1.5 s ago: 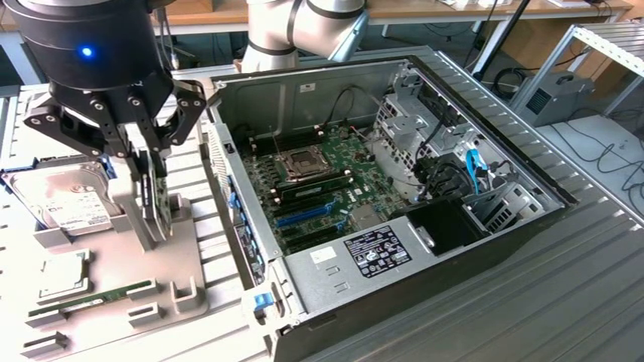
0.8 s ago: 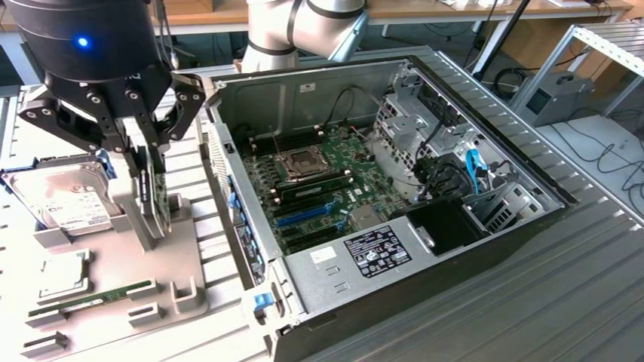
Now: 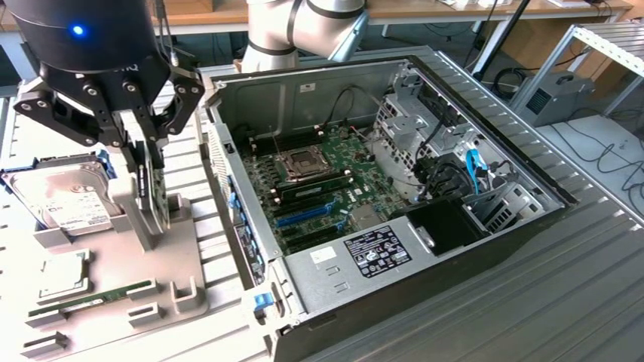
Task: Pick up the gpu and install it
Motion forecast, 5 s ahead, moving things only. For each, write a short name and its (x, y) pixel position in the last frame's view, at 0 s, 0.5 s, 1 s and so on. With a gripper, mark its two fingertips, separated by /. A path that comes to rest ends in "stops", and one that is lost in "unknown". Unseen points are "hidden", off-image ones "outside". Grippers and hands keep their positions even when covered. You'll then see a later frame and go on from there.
graphics card: (150, 181) (149, 178) (148, 175) (148, 172) (147, 169) (146, 166) (146, 166) (146, 166) (147, 166) (150, 165) (154, 164)
gripper: (158, 163)/(140, 166) (157, 161)/(139, 164) (156, 159)/(138, 161) (155, 156)/(137, 158) (154, 153)/(136, 156) (153, 151)/(135, 154) (153, 151)/(135, 154) (153, 151)/(135, 154) (154, 151)/(135, 153) (160, 149)/(142, 152) (162, 149)/(144, 152)

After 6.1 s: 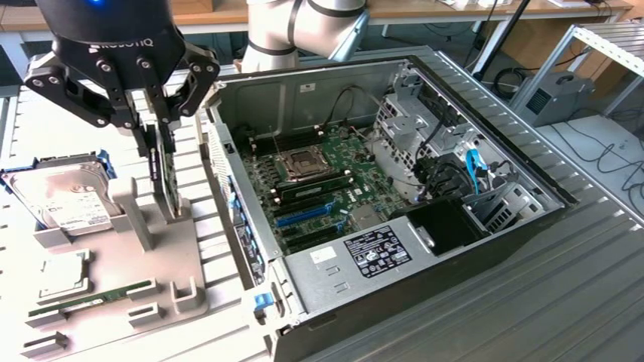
graphics card: (163, 162) (165, 162) (168, 161) (169, 160) (170, 160) (172, 160) (174, 160) (176, 159) (178, 159) stops
gripper: (169, 148)/(151, 151) (171, 147)/(153, 150) (173, 147)/(156, 150) (175, 147)/(157, 149) (177, 146)/(159, 149) (179, 146)/(161, 149) (180, 146)/(163, 148) (182, 145)/(164, 148) (184, 145)/(167, 148) (187, 144)/(170, 147) (189, 144)/(172, 146)

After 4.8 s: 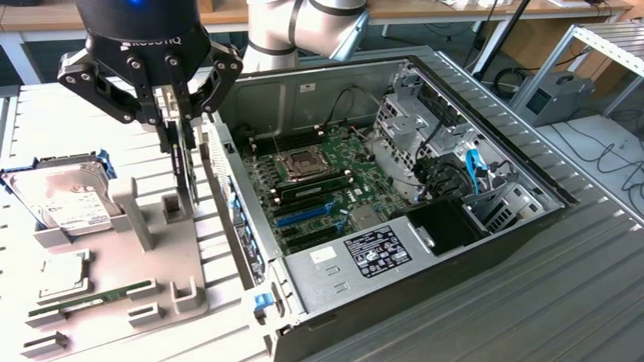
graphics card: (182, 158) (184, 157) (186, 157) (187, 157) (188, 156) (190, 156) (191, 156) stops
gripper: (189, 144)/(172, 147) (190, 144)/(173, 146) (192, 143)/(175, 146) (194, 143)/(177, 146) (195, 143)/(178, 145) (197, 142)/(180, 145) (198, 142)/(182, 145) stops

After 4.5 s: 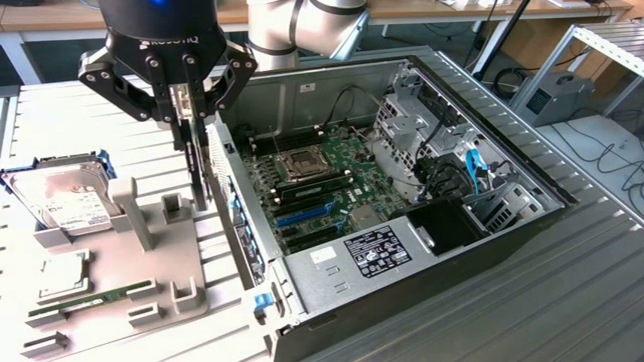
graphics card: (194, 155) (195, 155) (196, 155) (199, 155) (209, 154) (219, 153) (229, 152) (237, 152) (240, 151) (244, 151) (247, 151)
gripper: (201, 142)/(185, 144) (203, 141)/(186, 144) (204, 141)/(187, 144) (205, 141)/(188, 144) (217, 140)/(201, 143) (232, 138)/(217, 141) (239, 137)/(223, 140) (242, 137)/(227, 139) (246, 136)/(230, 139) (248, 136)/(233, 138) (251, 136)/(236, 138)

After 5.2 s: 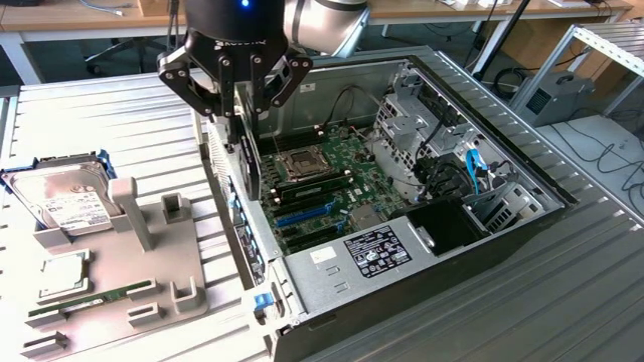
graphics card: (249, 151) (251, 151) (254, 150) (257, 150) (259, 150) (262, 149) (265, 149) (268, 149) (272, 149) (275, 149) (280, 148)
gripper: (252, 136)/(237, 138) (254, 135)/(239, 138) (257, 135)/(242, 137) (259, 135)/(245, 137) (262, 134)/(247, 136) (264, 134)/(250, 136) (267, 133)/(253, 136) (270, 133)/(255, 135) (273, 133)/(258, 135) (276, 132)/(262, 134) (281, 132)/(267, 134)

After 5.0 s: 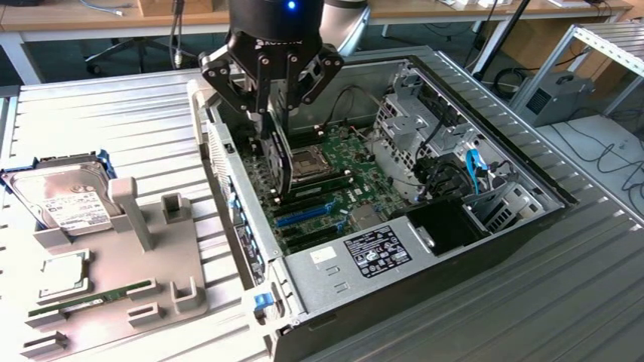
graphics card: (280, 148) (283, 147) (286, 147) (289, 147) (291, 146) (294, 146) (296, 145) (299, 145) (302, 144) (305, 144) (307, 144)
gripper: (281, 132)/(267, 134) (284, 131)/(270, 133) (287, 131)/(273, 133) (289, 130)/(276, 132) (292, 130)/(278, 132) (293, 130)/(280, 132) (296, 129)/(282, 132) (299, 129)/(285, 131) (301, 129)/(287, 131) (303, 128)/(290, 131) (306, 128)/(293, 130)

